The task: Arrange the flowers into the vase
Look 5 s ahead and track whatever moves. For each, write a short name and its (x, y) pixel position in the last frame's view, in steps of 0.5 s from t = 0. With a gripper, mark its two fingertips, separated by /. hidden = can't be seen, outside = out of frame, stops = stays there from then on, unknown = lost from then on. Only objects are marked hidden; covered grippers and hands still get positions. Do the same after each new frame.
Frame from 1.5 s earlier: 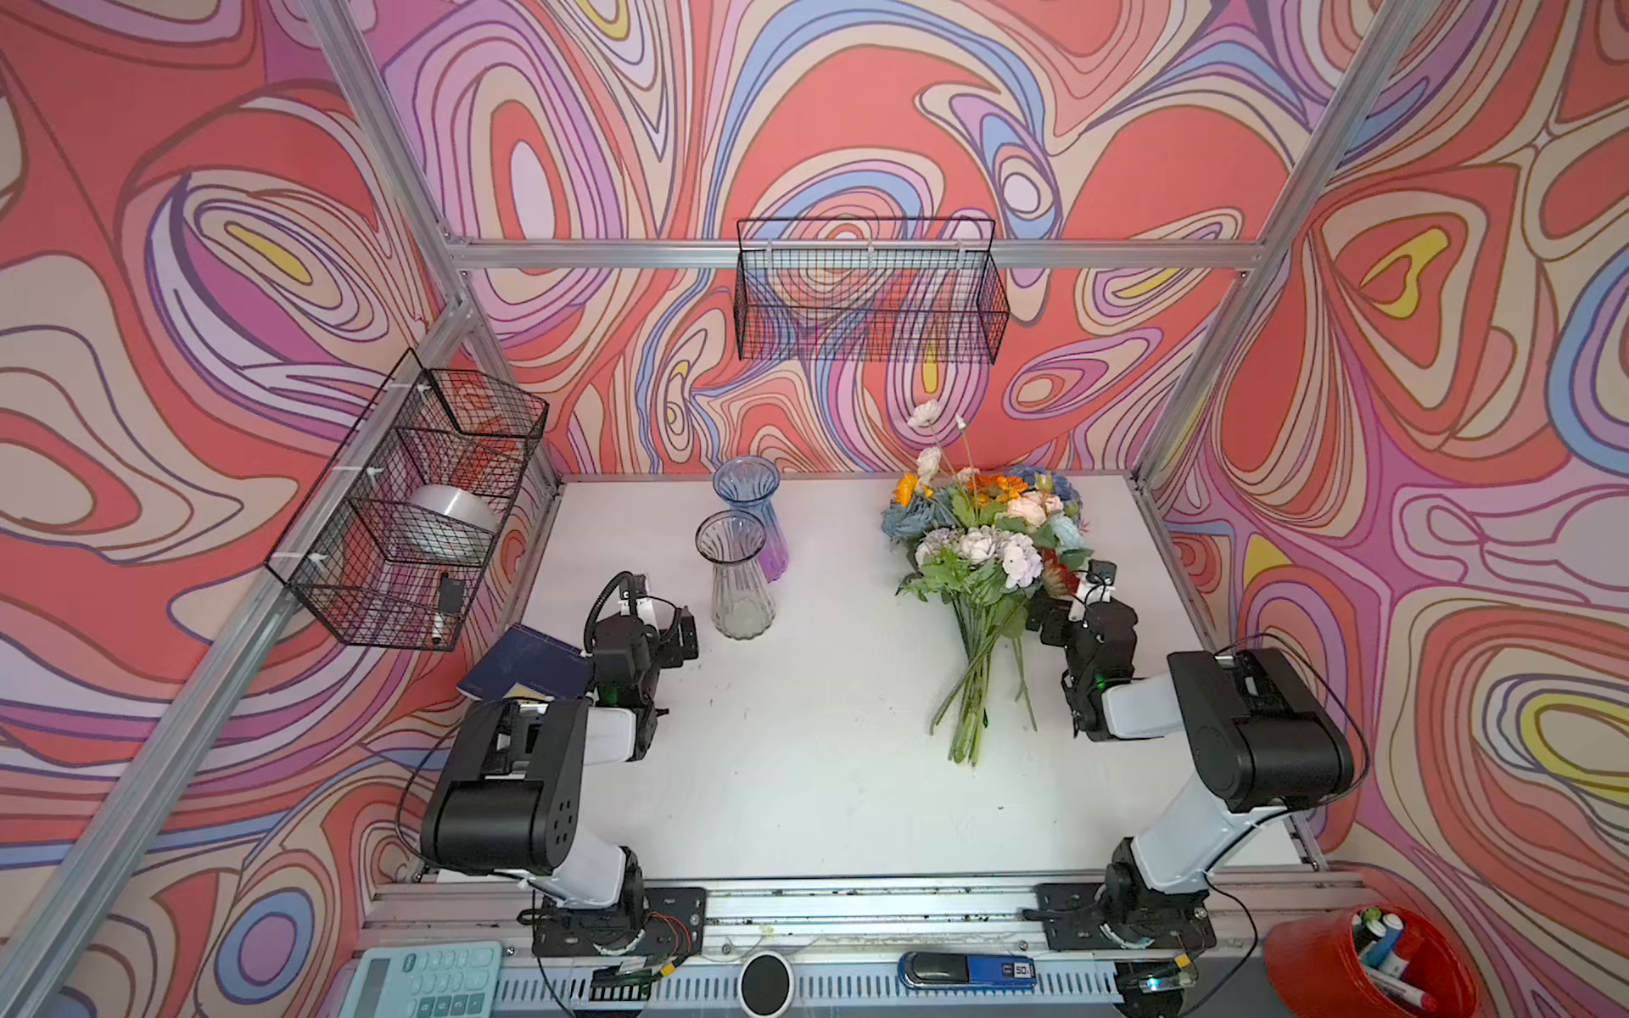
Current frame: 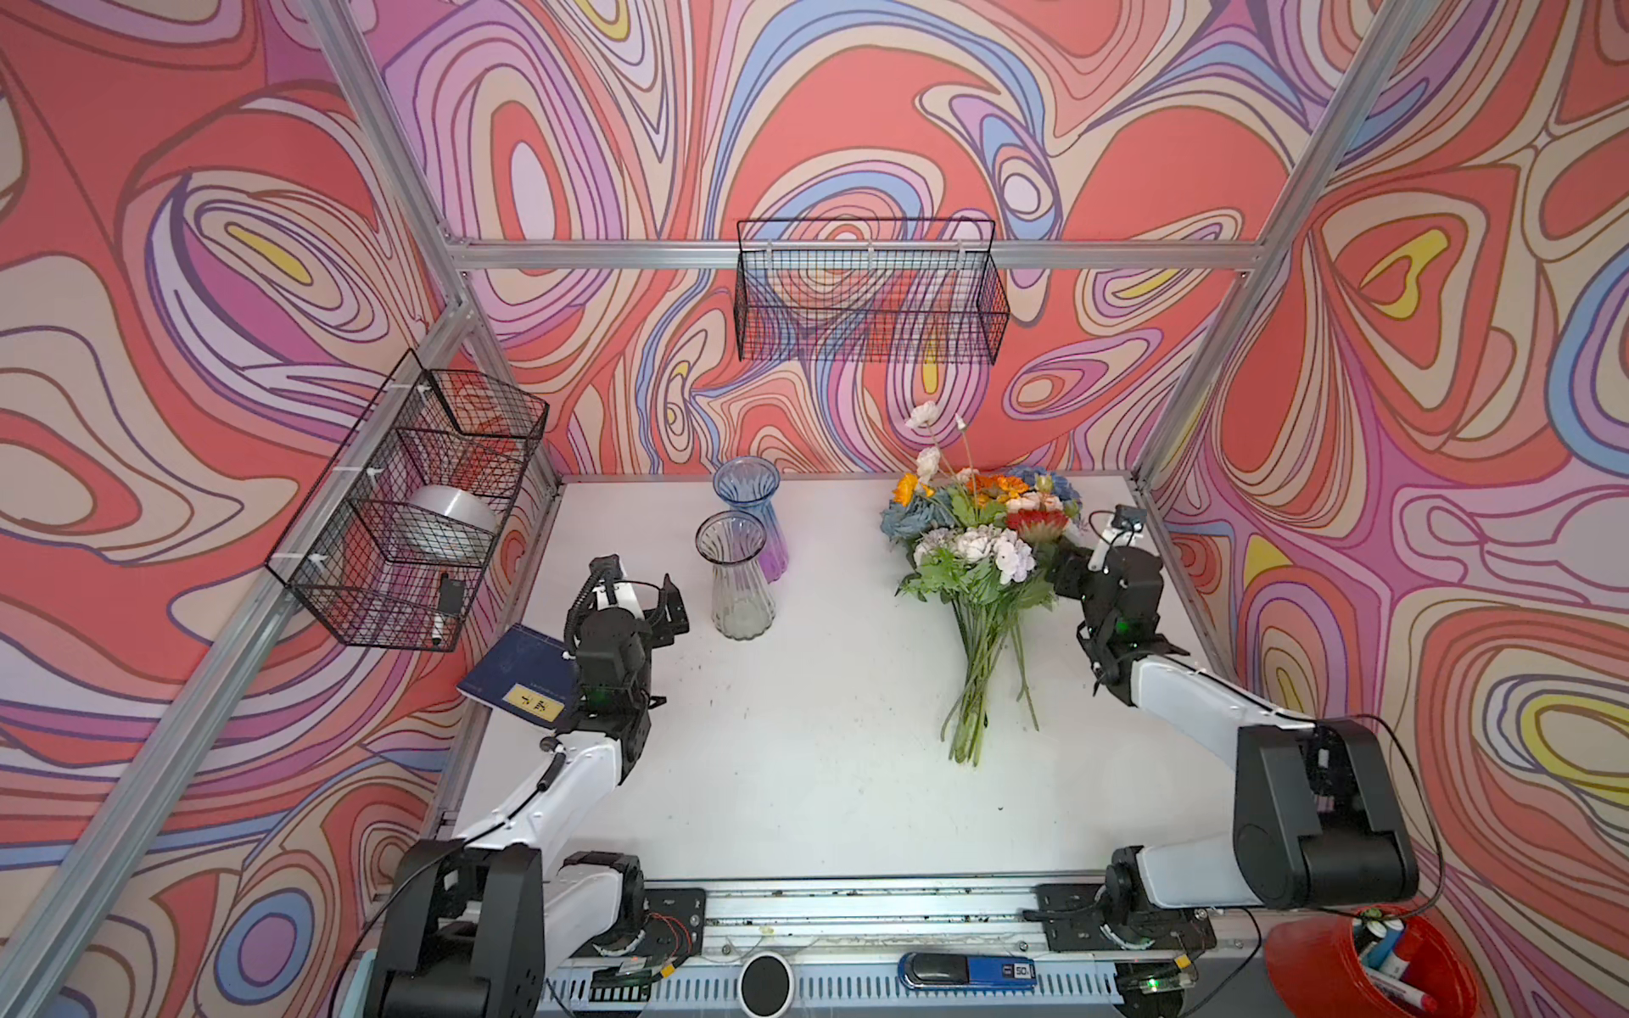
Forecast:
clear ribbed glass vase: (738, 575) (738, 575) (738, 575) (738, 575) (738, 575) (738, 575) (733, 585) (807, 611) (825, 619) stops
red flower with large leaf: (1033, 547) (1059, 607) (1084, 667) (1089, 680) stops
robot's left gripper: (599, 589)/(667, 577) (646, 613)/(703, 593) (671, 639)/(722, 619) (679, 652)/(726, 631) (686, 655)/(733, 638) (685, 655)/(733, 639) (679, 651)/(727, 637) (676, 636)/(724, 623) (699, 599)/(745, 596) (748, 605)/(797, 612) (745, 594)/(799, 601)
robot's right gripper: (1060, 538)/(1112, 549) (1049, 507)/(1099, 523) (908, 520)/(938, 527) (750, 538)/(775, 540) (753, 534)/(772, 536) (752, 535)/(763, 537) (761, 536)/(765, 536) (828, 561)/(832, 562) (849, 560)/(871, 562) (936, 556)/(967, 562) (952, 627)/(985, 629)

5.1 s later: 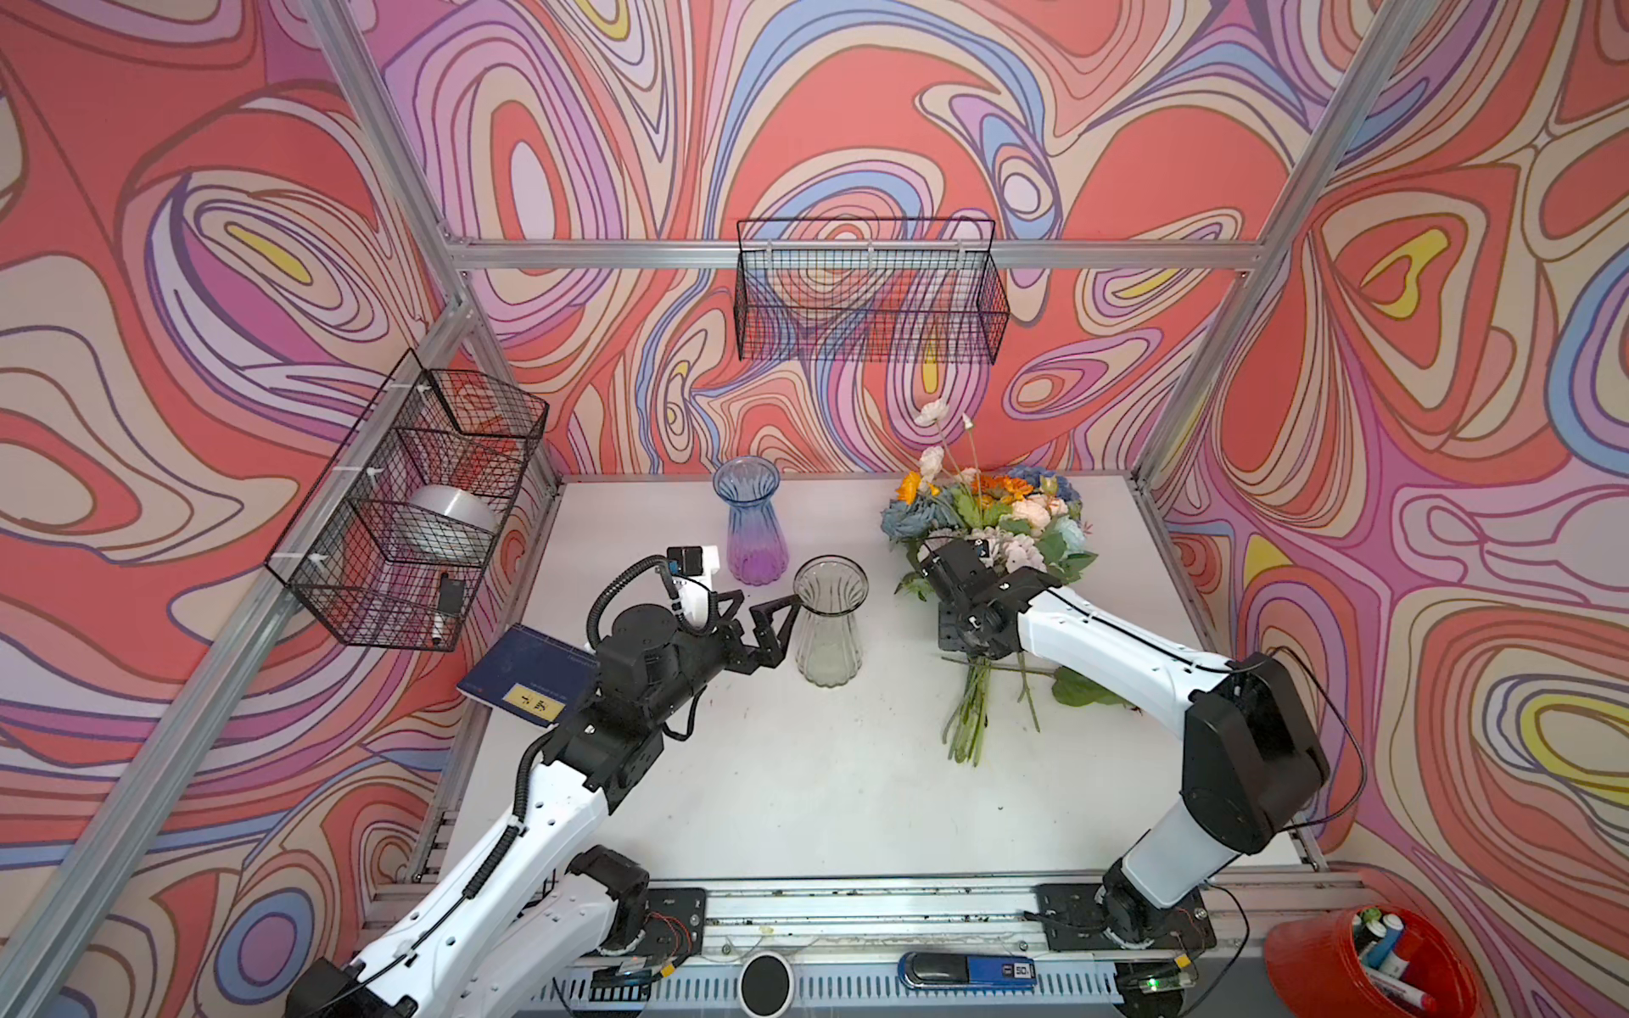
pale pink and lilac bouquet: (998, 565) (995, 564) (992, 559) (983, 497) (967, 405) (890, 450) (812, 494) (792, 519) (795, 525) (799, 528) (814, 529)
robot's left gripper: (744, 594)/(799, 600) (735, 593)/(790, 599) (734, 596)/(788, 601) (735, 597)/(790, 601) (745, 583)/(797, 595) (753, 583)/(800, 607) (779, 589)/(821, 614) (793, 565)/(834, 583) (790, 555)/(825, 565) (787, 563)/(821, 568) (780, 564)/(817, 567)
robot's right gripper: (957, 628)/(989, 629) (965, 624)/(989, 626) (974, 615)/(976, 615) (976, 542)/(978, 542) (937, 465)/(939, 464) (827, 494)/(829, 492) (815, 531)/(816, 529) (811, 569)/(813, 567) (813, 580)/(814, 578) (809, 585)/(815, 578) (805, 591)/(814, 580)

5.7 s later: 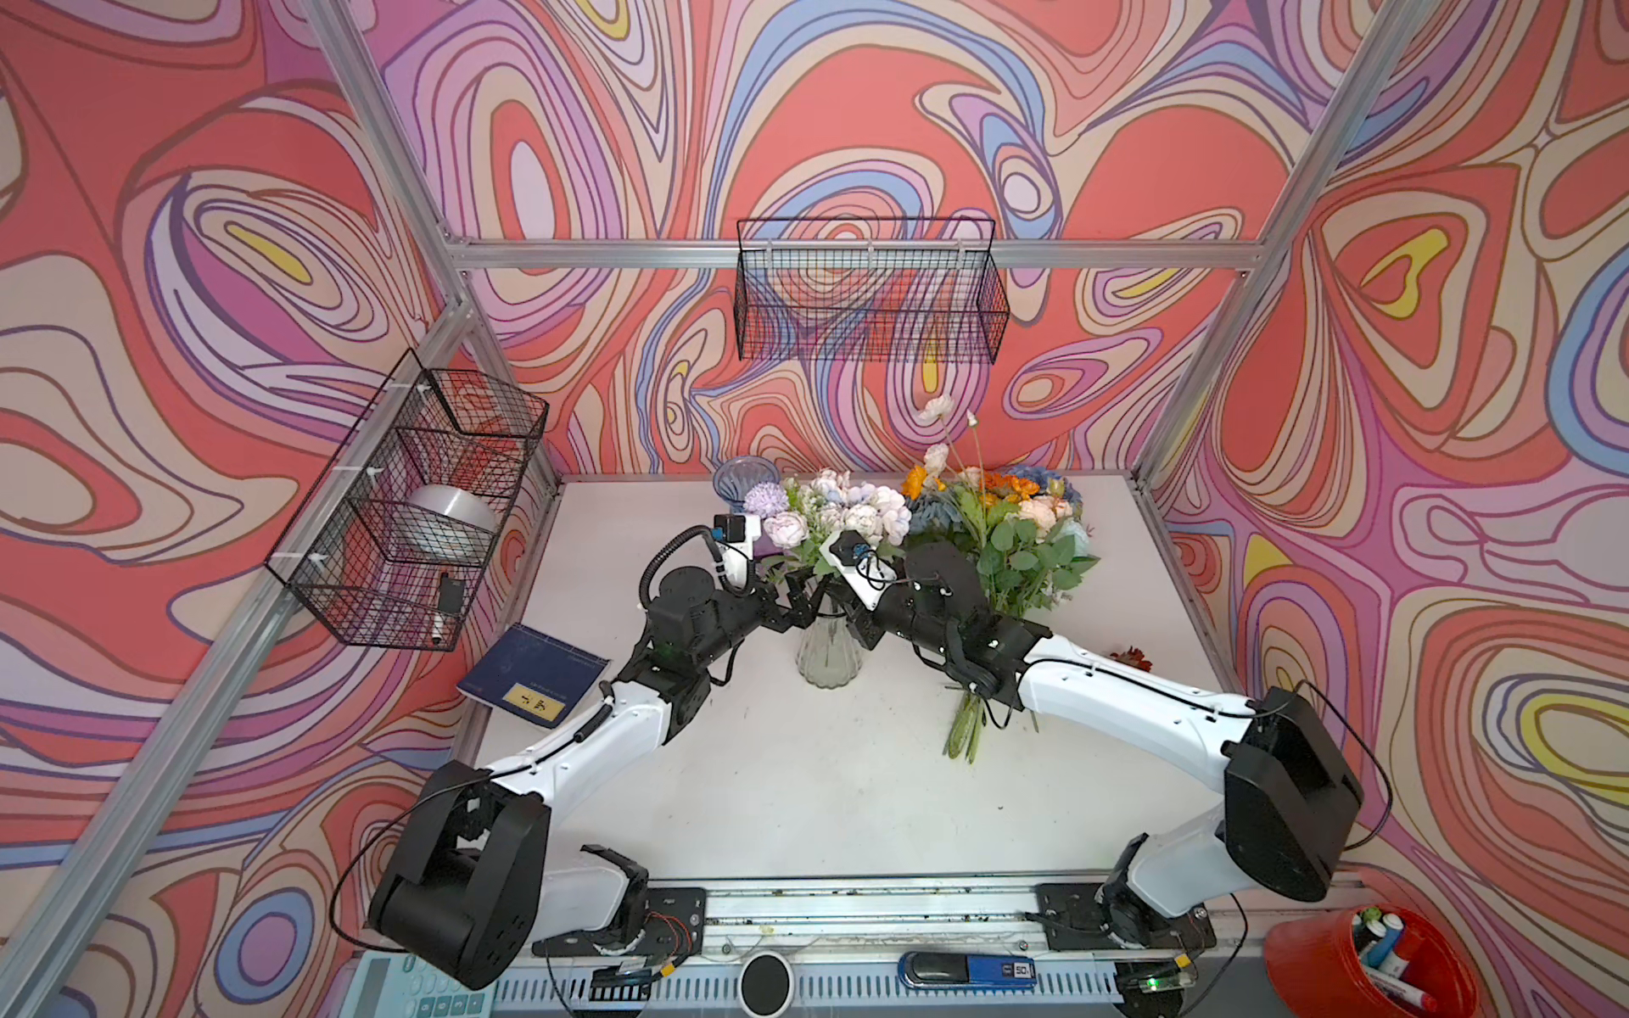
blue rose bouquet: (929, 540) (929, 540) (929, 540) (929, 540) (929, 540) (928, 538) (924, 529) (916, 494) (916, 485) (931, 460) (992, 410)
long stem with small cream blossoms: (954, 519) (954, 519) (954, 519) (954, 519) (954, 519) (953, 518) (960, 514) (990, 503) (988, 514) (977, 528) (952, 542)
robot's right gripper: (820, 584)/(828, 573) (831, 584)/(836, 575) (858, 569)/(868, 554) (941, 574)/(955, 569) (941, 622)/(961, 616) (957, 627)/(970, 623) (950, 620)/(953, 619) (936, 584)/(939, 584) (925, 588)/(927, 588) (936, 563)/(938, 563) (975, 545)/(978, 544)

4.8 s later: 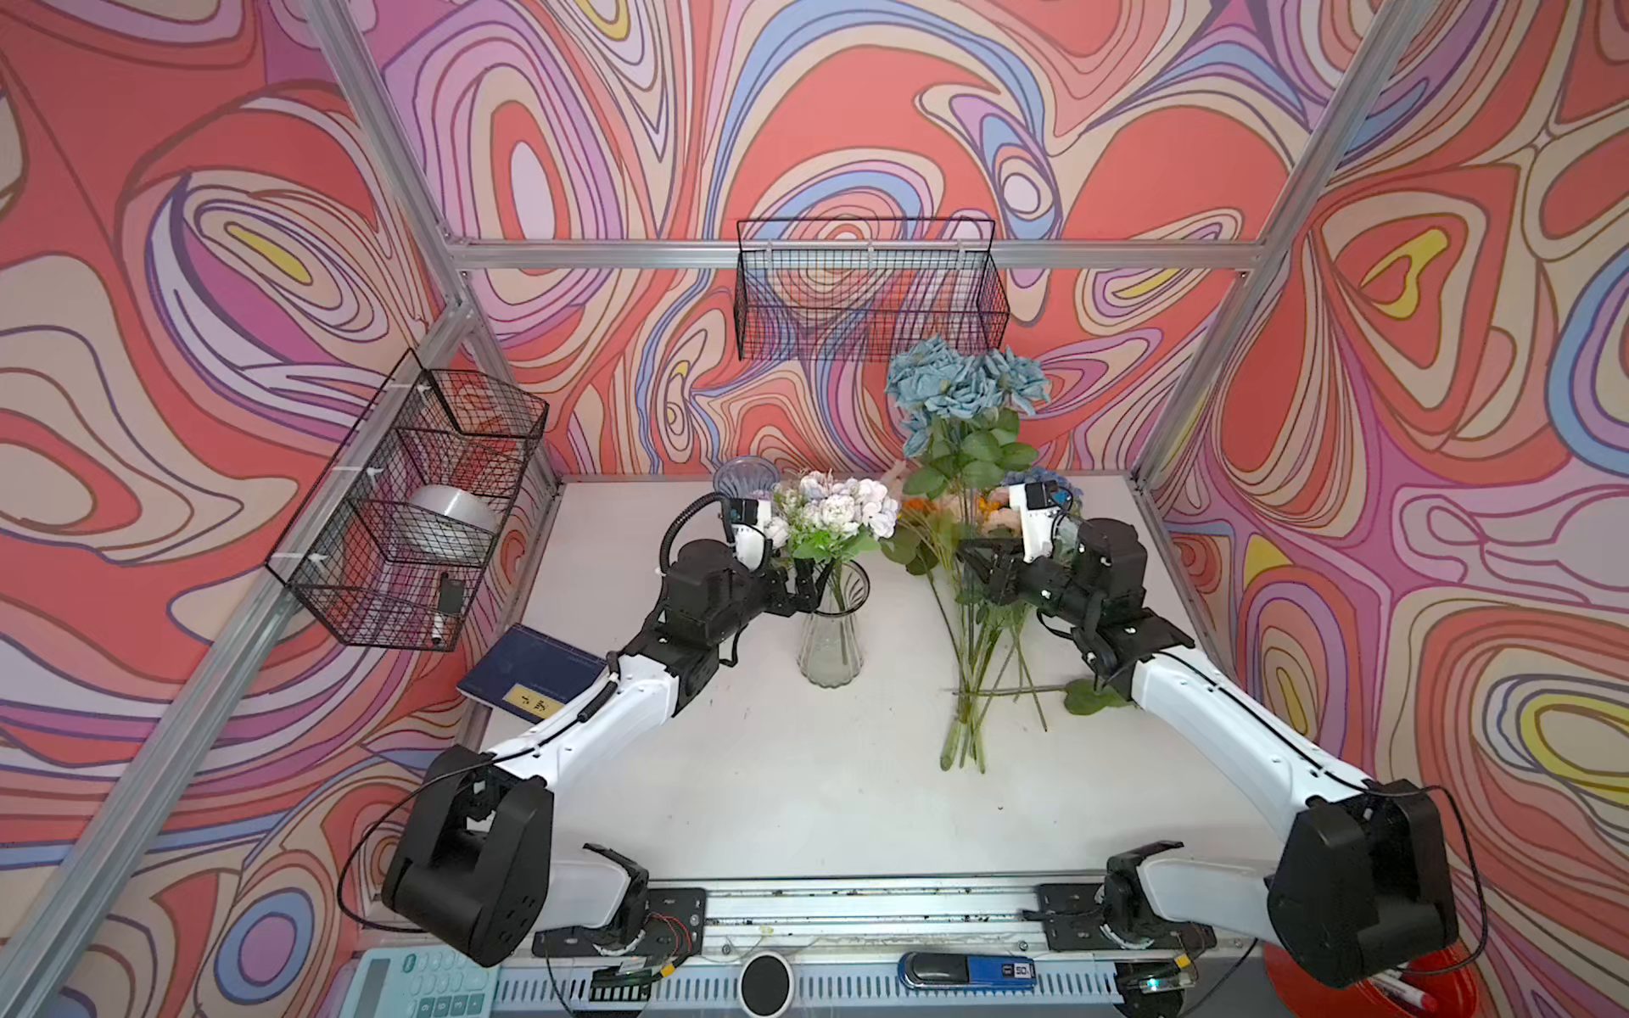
blue rose bouquet: (965, 420) (1033, 394) (996, 323) (899, 385) (880, 469) (862, 494) (837, 500) (819, 498) (802, 496) (784, 496) (766, 499)
robot's left gripper: (781, 550)/(832, 558) (783, 538)/(835, 546) (787, 534)/(839, 541) (787, 535)/(839, 544) (786, 536)/(839, 546) (786, 536)/(839, 547) (781, 546)/(835, 561) (753, 587)/(810, 607) (712, 626)/(772, 628) (730, 624)/(784, 632) (755, 592)/(803, 602)
robot's right gripper: (961, 543)/(963, 543) (997, 531)/(999, 530) (949, 475)/(951, 473) (862, 504)/(864, 500) (846, 551)/(847, 548) (841, 578)/(842, 575) (835, 584)/(837, 581) (830, 581)/(832, 578) (820, 585)/(822, 582) stops

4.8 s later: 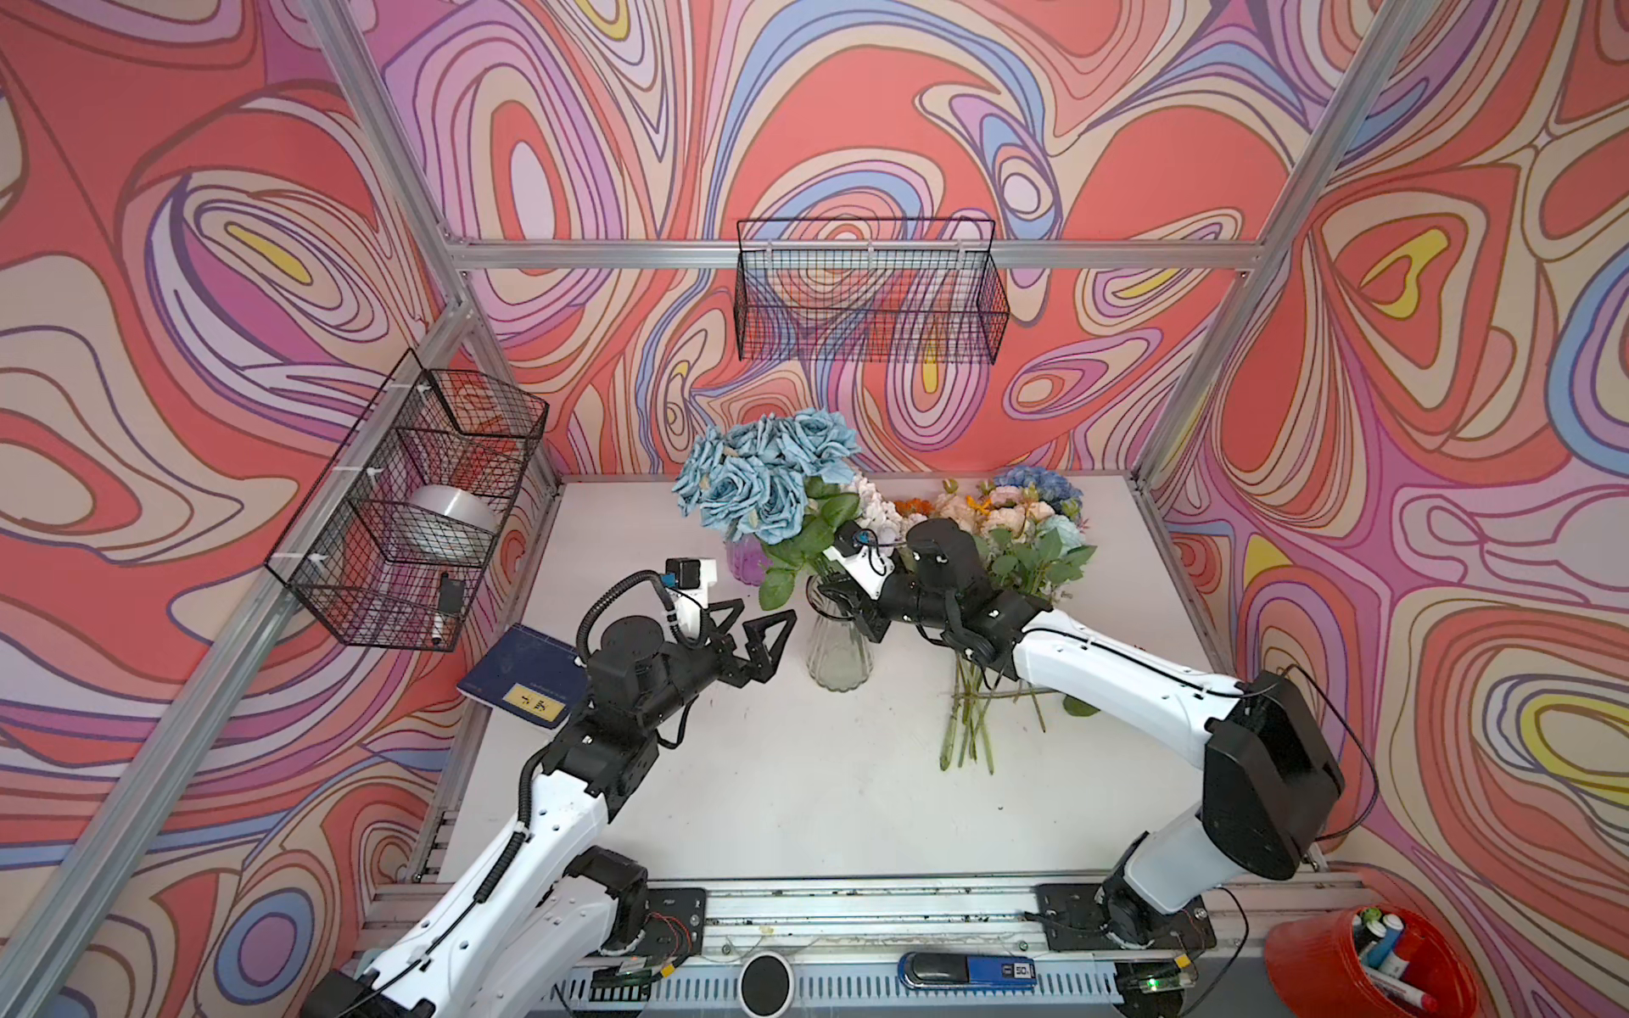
pale pink and lilac bouquet: (843, 527) (843, 522) (852, 519) (862, 516) (872, 516) (879, 520) (883, 524) (888, 532) (893, 545) (894, 548) (884, 533)
robot's left gripper: (744, 603)/(793, 615) (764, 586)/(810, 598) (757, 594)/(807, 606) (788, 557)/(824, 563) (813, 556)/(820, 557) (814, 578)/(831, 584) (782, 586)/(838, 606) (787, 588)/(843, 607) (768, 583)/(827, 596) (777, 587)/(834, 604) (800, 590)/(853, 614)
robot's right gripper: (819, 588)/(823, 581) (818, 589)/(824, 578) (814, 585)/(828, 567) (826, 563)/(846, 546) (833, 561)/(854, 546) (833, 560)/(854, 545) (827, 573)/(845, 557) (838, 599)/(854, 581) (869, 616)/(886, 595) (896, 629)/(915, 611) (884, 558)/(899, 548)

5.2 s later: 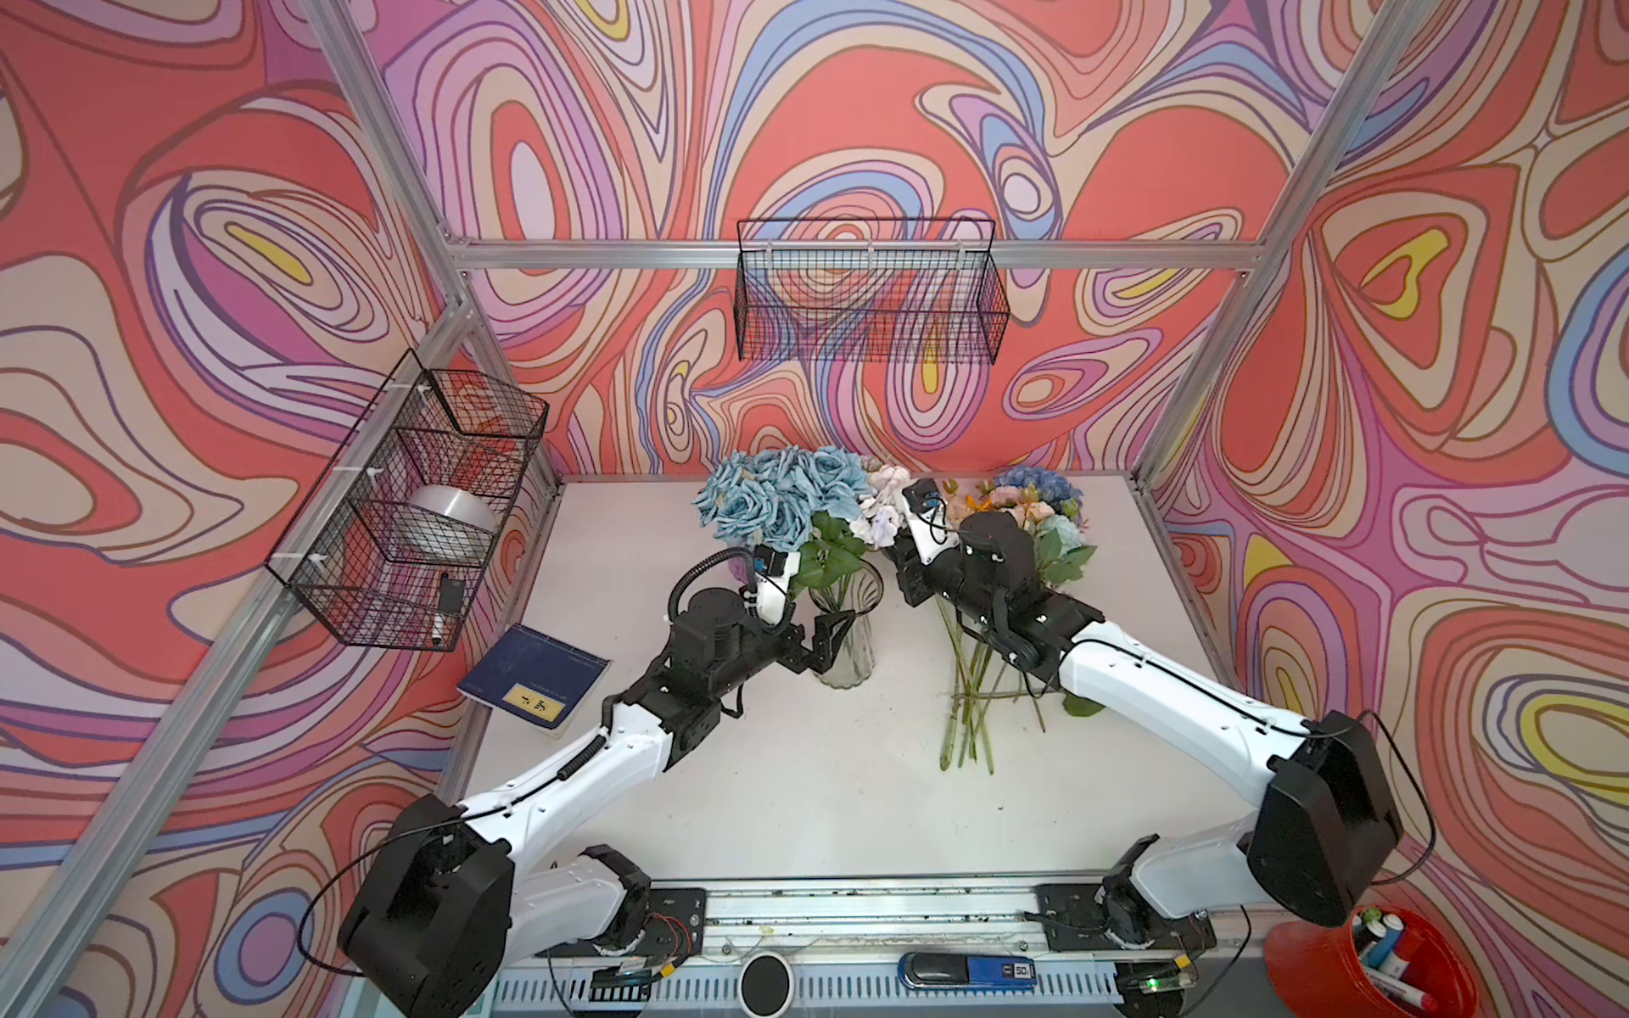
pale pink and lilac bouquet: (878, 524) (887, 533) (894, 547) (893, 560) (888, 570) stops
long stem with small cream blossoms: (952, 542) (952, 542) (952, 542) (952, 542) (952, 542) (952, 542) (952, 542) (932, 484) (970, 463) (985, 513) (1067, 517)
robot's left gripper: (800, 589)/(853, 614) (781, 581)/(839, 598) (777, 578)/(836, 590) (770, 576)/(830, 585) (749, 588)/(810, 596) (742, 621)/(802, 627) (747, 621)/(806, 630) (787, 638)/(846, 664) (799, 611)/(859, 637) (787, 613)/(848, 634) (747, 585)/(810, 596)
robot's right gripper: (883, 537)/(897, 528) (879, 583)/(903, 562) (908, 643)/(934, 622) (940, 642)/(971, 629) (948, 605)/(977, 601) (924, 599)/(943, 595) (933, 597)/(935, 597) (953, 551)/(956, 551) (993, 526)/(996, 525) (994, 583)/(997, 583) (1081, 559)/(1084, 560)

